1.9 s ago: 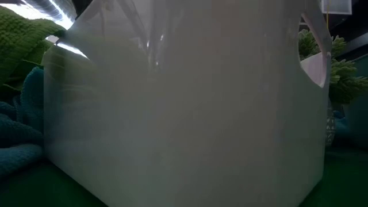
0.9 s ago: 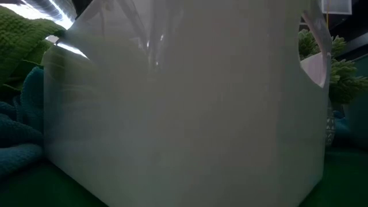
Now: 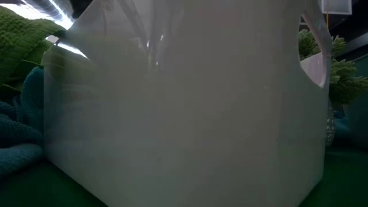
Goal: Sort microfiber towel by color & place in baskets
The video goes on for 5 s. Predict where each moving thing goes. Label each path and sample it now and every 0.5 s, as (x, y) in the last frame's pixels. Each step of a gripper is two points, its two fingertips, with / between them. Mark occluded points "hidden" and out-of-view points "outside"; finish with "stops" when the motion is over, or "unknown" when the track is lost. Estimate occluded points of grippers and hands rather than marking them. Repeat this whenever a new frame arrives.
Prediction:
pink microfiber towel: hidden hidden hidden hidden hidden hidden hidden hidden hidden (3, 5) (56, 9)
left gripper: outside outside (47, 18)/(63, 19) (28, 13)/(48, 15) (13, 16)/(33, 18) (11, 12)/(45, 17) (16, 18)/(54, 20) outside outside outside outside

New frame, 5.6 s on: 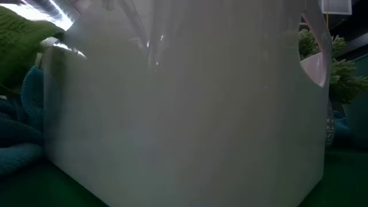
pink microfiber towel: hidden hidden hidden (127, 12) (209, 23) (230, 30) (230, 32) (219, 32) stops

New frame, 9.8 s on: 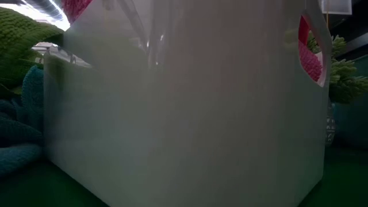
green microfiber towel: (20, 49) (20, 49) (20, 49) (20, 49) (20, 49) (20, 49) (20, 49) (20, 49) (20, 49) (20, 49) (24, 43)

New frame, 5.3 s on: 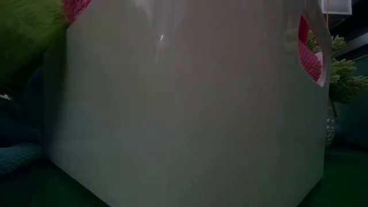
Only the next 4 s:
pink microfiber towel: (219, 32) (219, 32) (219, 32) (219, 32) (220, 32) (232, 35) (241, 37) stops
green microfiber towel: (26, 39) (28, 38) (31, 34) (44, 38) (64, 35) (212, 19) (340, 6) hidden (354, 27)

